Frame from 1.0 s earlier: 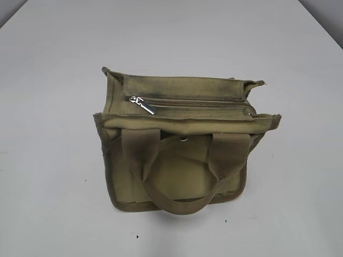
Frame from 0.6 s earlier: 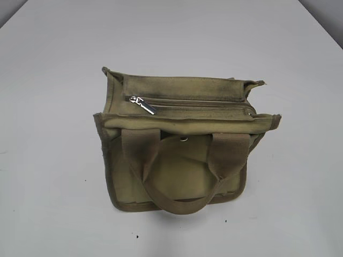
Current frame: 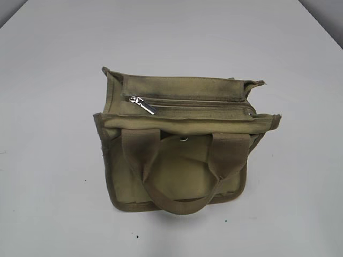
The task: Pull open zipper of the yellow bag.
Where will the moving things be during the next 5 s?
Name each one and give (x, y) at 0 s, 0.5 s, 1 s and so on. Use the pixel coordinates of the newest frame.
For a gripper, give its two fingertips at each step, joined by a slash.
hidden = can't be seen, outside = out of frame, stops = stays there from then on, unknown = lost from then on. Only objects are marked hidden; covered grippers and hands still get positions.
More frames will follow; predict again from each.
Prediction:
silver zipper pull: (143, 105) (143, 105) (143, 105) (143, 105) (143, 105) (143, 105) (146, 100) (148, 97) (149, 96) (149, 96) (151, 99)
robot's left gripper: outside outside outside (24, 104)/(39, 93) (100, 84)/(114, 72) (125, 94)/(139, 81) (139, 79)/(145, 73) (142, 77)/(143, 76) (143, 76)/(144, 76) stops
robot's right gripper: outside outside outside (326, 145)/outside (234, 104)/(255, 77) (174, 103)/(192, 73) (151, 98)/(167, 73) (148, 96)/(159, 79) (148, 100)/(158, 83) (156, 105)/(164, 91) (150, 109)/(152, 105)

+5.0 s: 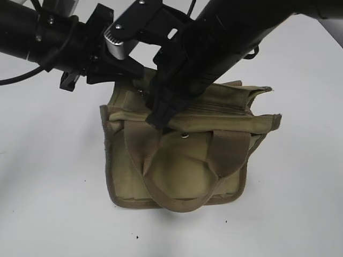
silver zipper pull: (151, 100) (213, 104) (259, 112) (259, 113) (254, 113) stops
robot's left gripper: (145, 76)/(146, 75) (147, 74)/(148, 74) (147, 74)/(148, 73) (117, 74)/(135, 62) outside outside stops
robot's right gripper: (151, 109)/(153, 106) (226, 108)/(228, 105) (287, 113)/(290, 110) (279, 103)/(312, 86) outside outside stops

